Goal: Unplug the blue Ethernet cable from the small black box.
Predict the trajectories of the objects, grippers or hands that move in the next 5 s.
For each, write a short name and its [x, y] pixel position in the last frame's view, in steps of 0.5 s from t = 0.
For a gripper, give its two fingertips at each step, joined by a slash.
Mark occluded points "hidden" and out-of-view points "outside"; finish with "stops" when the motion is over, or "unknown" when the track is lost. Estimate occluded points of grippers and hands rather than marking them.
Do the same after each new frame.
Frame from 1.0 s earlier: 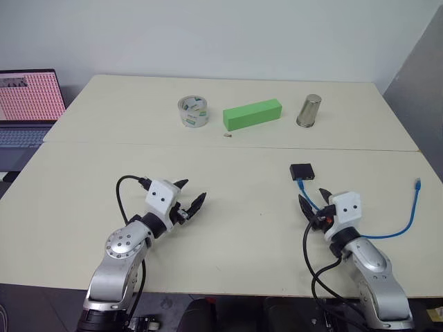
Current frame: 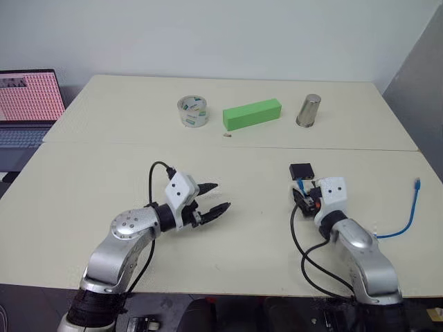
small black box: [302, 172] [302, 172] [267, 173] [236, 193] [233, 197] [230, 195] [235, 206] [238, 206] [233, 213] [224, 222] [208, 205]
blue Ethernet cable: [365, 217] [365, 217] [352, 210] [334, 205] [330, 205] [330, 205] [330, 210] [331, 211] [333, 214] [339, 217] [340, 206]
left gripper: [218, 185]/[230, 203] [221, 183]/[234, 202] [217, 177]/[230, 190] [233, 185]/[237, 199] [235, 188]/[237, 196] [234, 187]/[235, 194] [238, 197]/[238, 205] [240, 197]/[240, 206] [237, 204]/[236, 212] [230, 215]/[228, 223] [211, 199]/[213, 206]
right gripper: [293, 188]/[313, 182] [298, 181]/[303, 180] [278, 187]/[280, 184] [256, 199]/[255, 194] [253, 201]/[252, 196] [260, 214]/[258, 196] [254, 216]/[254, 198] [248, 219]/[250, 207] [254, 219]/[254, 213] [265, 219]/[266, 214] [256, 196]/[260, 186]

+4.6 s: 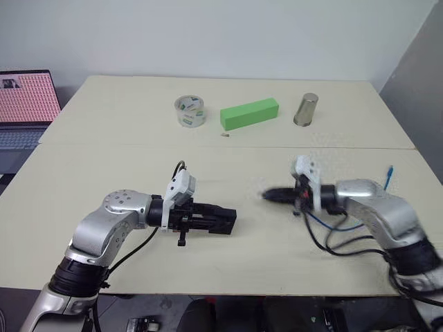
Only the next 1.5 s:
small black box: [222, 221] [204, 201] [186, 180] [171, 164]
blue Ethernet cable: [338, 207] [341, 205] [344, 203] [346, 201]
left gripper: [228, 214]/[226, 222] [207, 195]/[209, 202] [186, 175]/[193, 182] [166, 160]/[184, 168]
right gripper: [262, 197]/[263, 194] [255, 195]/[259, 184] [248, 194]/[256, 173] [241, 192]/[253, 165]

